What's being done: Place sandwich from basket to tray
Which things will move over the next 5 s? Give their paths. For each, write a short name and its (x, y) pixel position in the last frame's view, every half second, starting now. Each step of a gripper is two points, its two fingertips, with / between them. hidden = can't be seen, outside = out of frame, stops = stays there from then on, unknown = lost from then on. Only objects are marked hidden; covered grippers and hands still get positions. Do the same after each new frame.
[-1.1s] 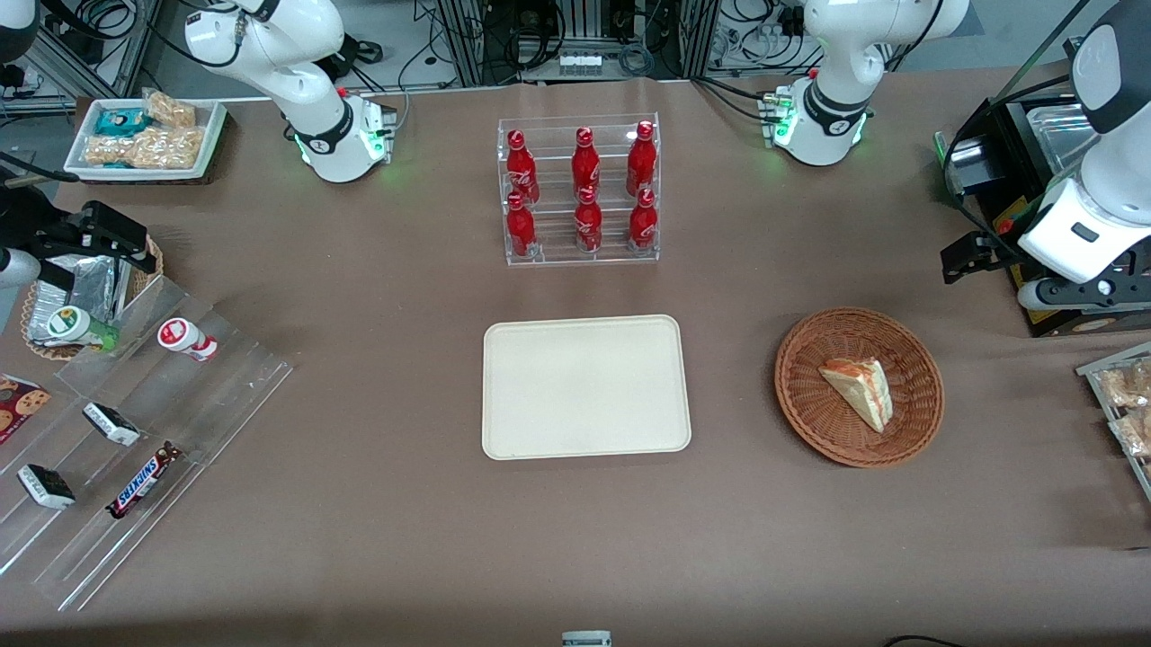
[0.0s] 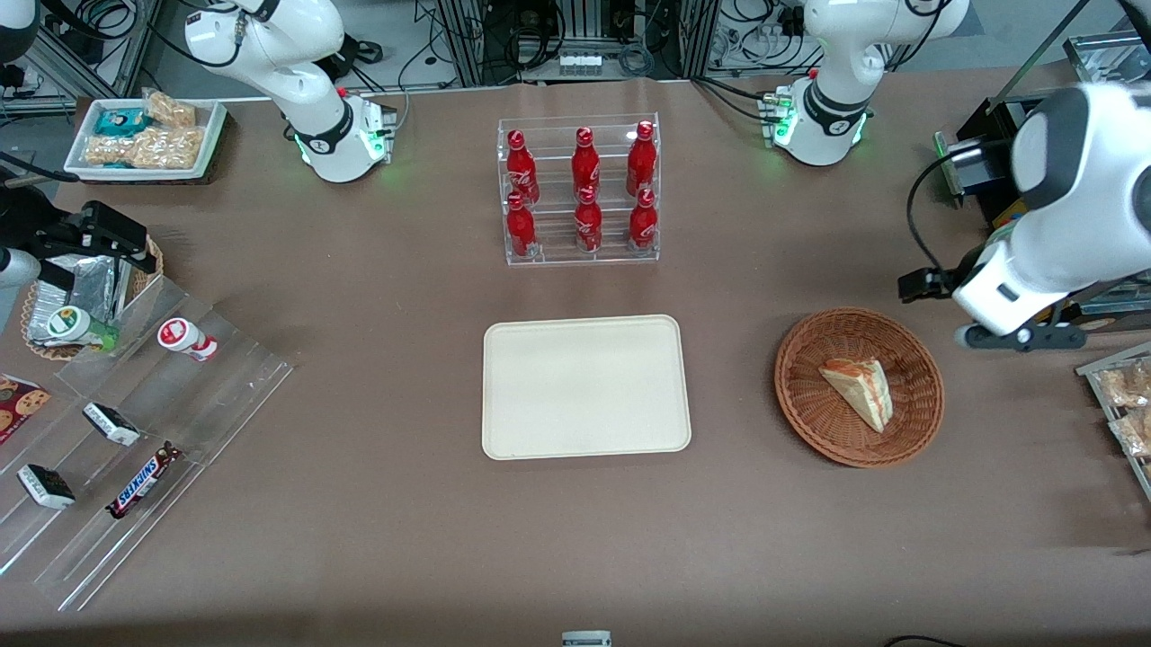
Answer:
triangular sandwich: (861, 390) (861, 390) (861, 390) (861, 394) (848, 397) (741, 392) (642, 396) (585, 384) stops
gripper: (907, 297)/(971, 297) (861, 340)/(916, 336) (856, 382)/(892, 351) (849, 396)/(871, 366) (847, 393)/(857, 380) (737, 379)/(746, 374) (634, 375)/(641, 373) (579, 364)/(587, 362) (570, 364)/(593, 359) (567, 367)/(618, 355) (686, 379)/(741, 363)

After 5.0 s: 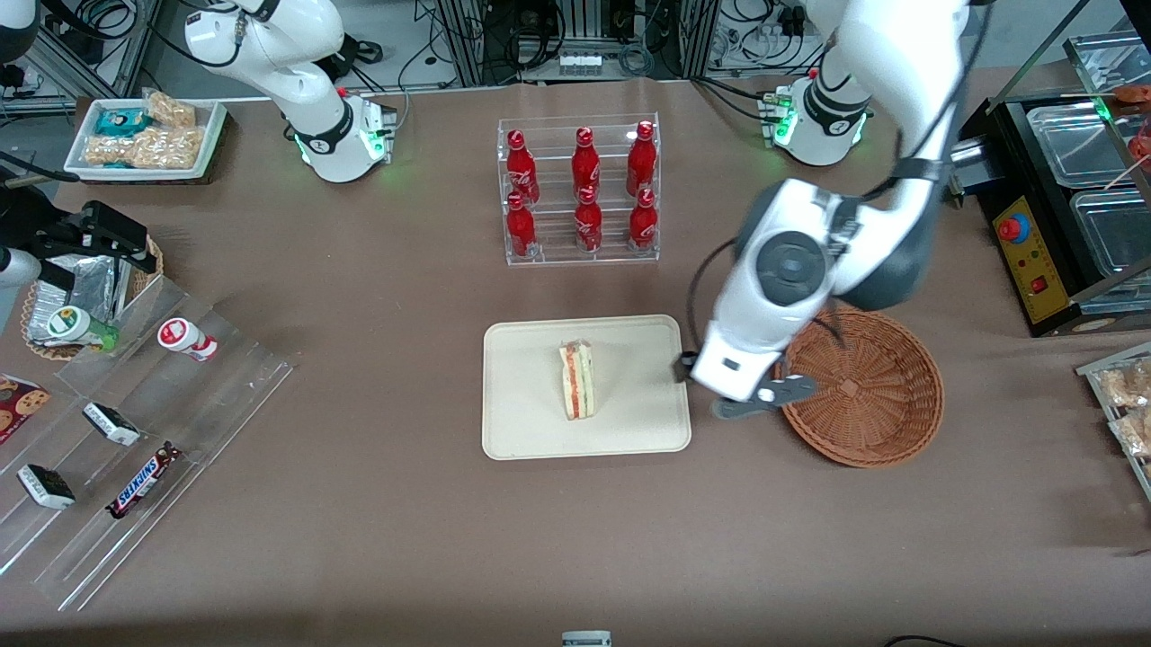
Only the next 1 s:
gripper: (697, 379)/(752, 364) (857, 358)/(918, 351) (954, 317)/(1025, 319)

